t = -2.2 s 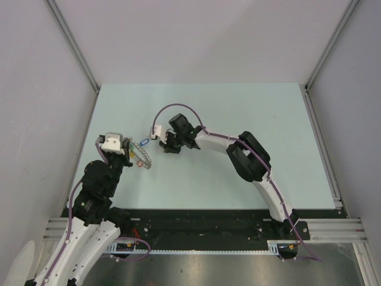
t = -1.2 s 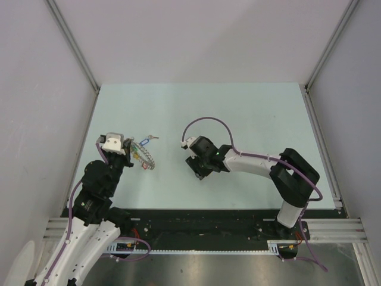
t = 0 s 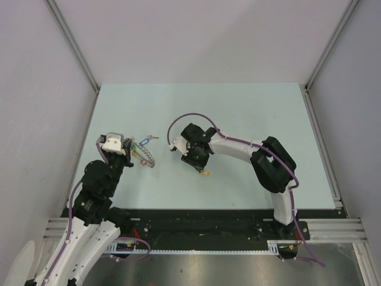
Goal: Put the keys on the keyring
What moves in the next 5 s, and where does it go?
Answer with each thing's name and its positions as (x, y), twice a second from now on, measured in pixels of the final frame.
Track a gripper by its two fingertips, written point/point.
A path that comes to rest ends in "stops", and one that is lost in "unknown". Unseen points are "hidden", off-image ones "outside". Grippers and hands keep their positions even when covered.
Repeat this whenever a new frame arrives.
large metal keyring with tagged keys: (142, 154) (143, 155) (142, 156) (159, 154) (176, 151) (186, 156) (194, 161) (200, 162) (202, 161) (201, 161) (199, 162)
key with yellow tag: (204, 173) (204, 173) (203, 172) (207, 160) (212, 147) (209, 144) (206, 148) (205, 150) stops
robot's left gripper: (130, 140)/(130, 140) (131, 140)/(131, 140) (131, 140)/(131, 140) (156, 143)/(156, 143) (177, 133)/(177, 133) (187, 137)/(187, 137) (195, 145)/(195, 145) stops
robot's right gripper: (198, 169)/(200, 165) (199, 171)/(200, 168) (199, 168)/(199, 168) (201, 148)/(201, 148) (214, 139)/(214, 139) (211, 139)/(211, 139) (206, 145)/(206, 145) (207, 148)/(207, 148) (206, 148)/(206, 148) stops

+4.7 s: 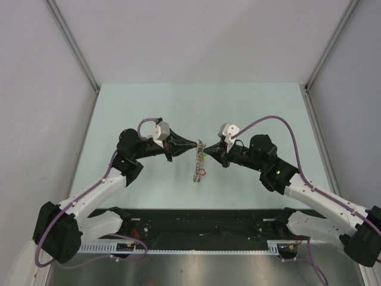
large metal keyring with tagged keys: (199, 161) (199, 163) (202, 168) (197, 172) (202, 169) (206, 166) (206, 166) (206, 166) (206, 166) (206, 166) (203, 164)
key with yellow tag: (203, 153) (204, 153) (204, 157) (202, 169) hidden hidden (241, 175) (242, 159) (242, 154) stops
robot's left gripper: (197, 144)/(197, 144) (198, 146)/(198, 146) (205, 146)/(205, 146) (200, 165)/(200, 165) (188, 160)/(193, 167) (151, 136)/(170, 145) (143, 144)/(164, 153) (136, 143)/(157, 151) (136, 143)/(157, 150) (133, 143)/(154, 150) (132, 144)/(154, 151)
robot's right gripper: (204, 150)/(204, 150) (204, 150)/(204, 150) (204, 154)/(204, 154) (203, 164)/(203, 164) (203, 165)/(203, 165) (229, 167)/(229, 167) (248, 175)/(248, 175) (250, 156)/(250, 156) (243, 150)/(254, 151) (209, 164)/(220, 161) (204, 177)/(213, 175)

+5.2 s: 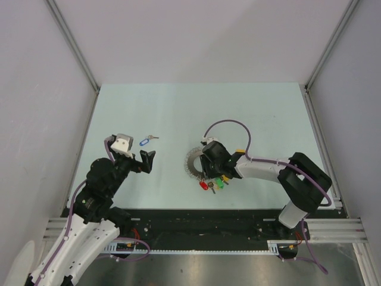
large metal keyring with tagged keys: (202, 164) (204, 160) (205, 160) (206, 160) (210, 160) (212, 160) stops
robot's right gripper: (204, 175)/(210, 173) (214, 163)/(219, 162) (196, 168)/(201, 166) (196, 172)/(200, 171) (215, 174)/(220, 173) (209, 170)/(214, 169) (207, 176)/(213, 175) (228, 175)/(235, 174) (216, 169)/(222, 169) (214, 169)/(217, 169) (215, 170)/(218, 170)

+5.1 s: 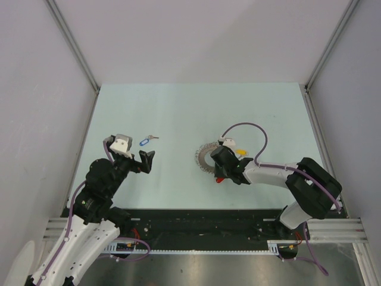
large metal keyring with tagged keys: (213, 158) (213, 158) (212, 158) (202, 162) (201, 167) (202, 172) (202, 177) (204, 178) (206, 178) (205, 177) (202, 175)
robot's left gripper: (132, 144)/(153, 151) (132, 144)/(154, 151) (135, 142)/(156, 151) (152, 135)/(169, 150) (175, 120)/(186, 141) (189, 135)/(194, 157) (198, 149)/(201, 164) (202, 158)/(202, 165) (203, 164)/(204, 166) (203, 166)/(203, 166) (203, 162)/(203, 162)
robot's right gripper: (215, 171)/(219, 171) (219, 172)/(220, 172) (217, 162)/(217, 162) (206, 148)/(206, 148) (207, 146)/(207, 146) (206, 158)/(206, 158) (204, 163)/(204, 163) (204, 164)/(204, 164) (203, 164)/(203, 164) (203, 164)/(203, 163) (210, 151)/(212, 145)

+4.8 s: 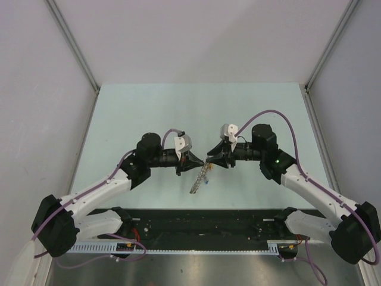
large metal keyring with tagged keys: (201, 177) (204, 171) (206, 168) (204, 170) (203, 171) (206, 181) (212, 186) stops
robot's left gripper: (204, 164)/(204, 164) (201, 159)/(201, 159) (201, 156)/(201, 156) (201, 157)/(201, 157) (202, 156)/(202, 156) (200, 155)/(202, 161) (194, 152)/(199, 161) (174, 149)/(188, 161) (159, 145)/(176, 157) (155, 146)/(172, 157) (155, 147)/(172, 158)
robot's right gripper: (206, 159)/(207, 154) (210, 150)/(211, 144) (206, 154)/(206, 150) (205, 156)/(205, 152) (204, 155)/(204, 155) (205, 156)/(205, 156) (206, 153)/(206, 152) (223, 160)/(227, 159) (222, 170)/(224, 169) stops

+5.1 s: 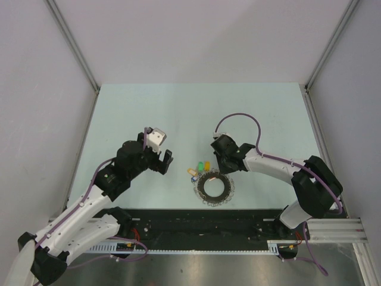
large metal keyring with tagged keys: (214, 187) (214, 187) (214, 187) (214, 187) (213, 166) (205, 159) (203, 178) stops
robot's left gripper: (155, 146)/(172, 158) (156, 146)/(173, 158) (156, 146)/(172, 157) (157, 146)/(173, 158) (164, 147)/(178, 161) (166, 145)/(180, 161) (149, 140)/(167, 153) stops
robot's right gripper: (222, 171)/(225, 170) (219, 168)/(221, 168) (221, 171)/(223, 170) (221, 170)/(221, 170) (213, 156)/(213, 156) (205, 148)/(205, 148) (188, 171)/(188, 171) (189, 169)/(195, 164) (200, 166)/(207, 164) (189, 167)/(193, 165) (187, 166)/(190, 165)

